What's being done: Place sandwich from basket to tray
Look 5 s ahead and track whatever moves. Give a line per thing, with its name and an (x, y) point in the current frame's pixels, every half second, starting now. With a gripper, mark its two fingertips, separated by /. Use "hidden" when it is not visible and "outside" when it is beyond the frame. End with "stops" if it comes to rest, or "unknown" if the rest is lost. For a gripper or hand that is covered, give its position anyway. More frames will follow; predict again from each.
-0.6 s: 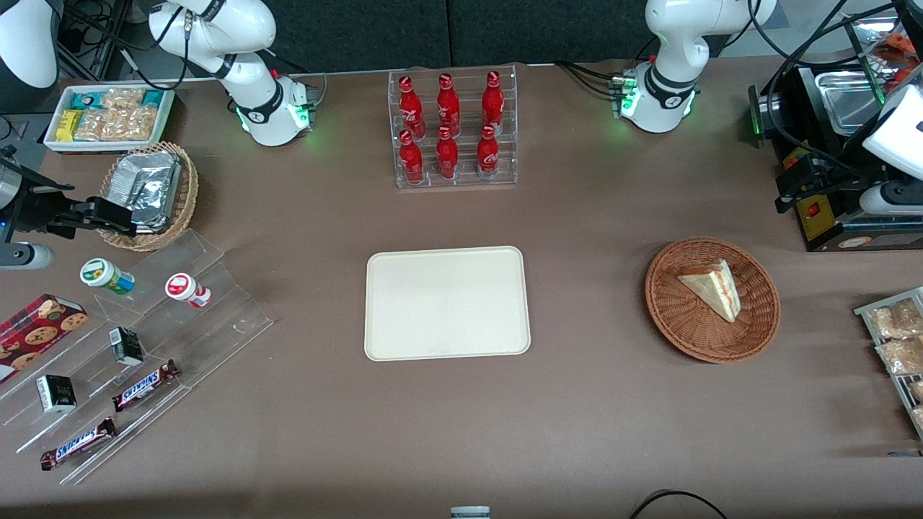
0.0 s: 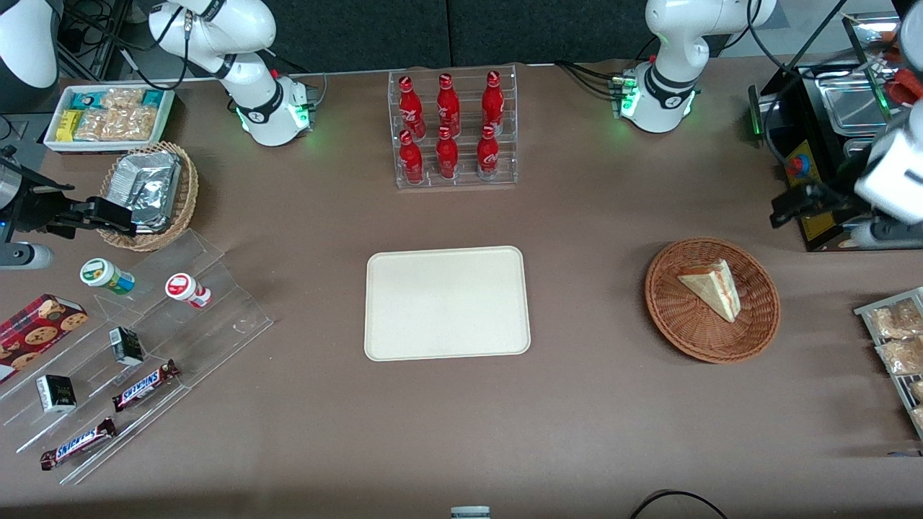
triangular sandwich: (712, 288) (712, 288) (712, 288) (712, 288) (713, 288) (707, 287) (682, 283) (603, 274) (562, 270) hidden (460, 297)
gripper: (774, 225)/(831, 220) (747, 287)/(783, 260) (718, 295)/(747, 266) (714, 295)/(741, 267) (702, 301)/(724, 277) (718, 293)/(728, 283) (680, 290)/(687, 284) (595, 278)/(603, 274) (535, 272)/(544, 270) (482, 281)/(489, 280) (454, 294)/(461, 294)

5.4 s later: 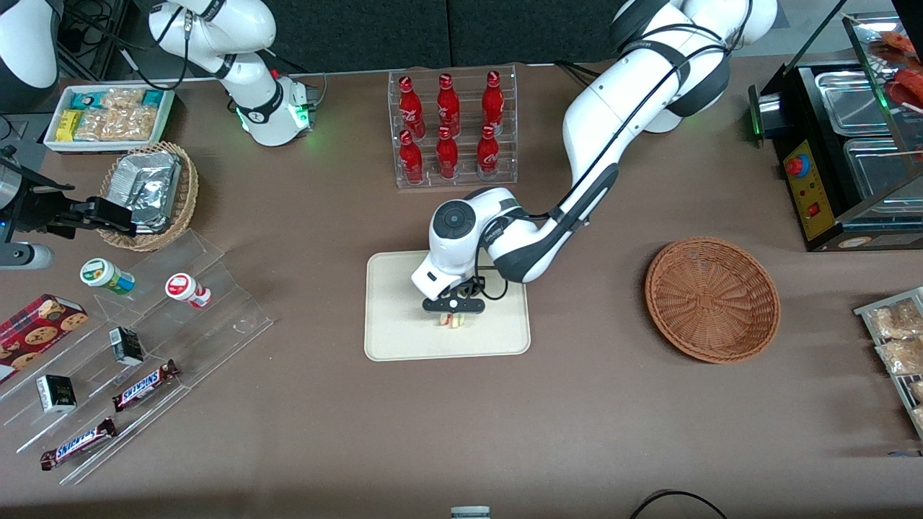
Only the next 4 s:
gripper: (451, 298)/(458, 298) (439, 301)/(470, 300) (462, 298)/(504, 290) (551, 301)/(595, 293) (652, 284)/(698, 280) (730, 253)/(780, 251) (766, 218)/(822, 211) (774, 212)/(831, 206) (785, 207)/(845, 201)

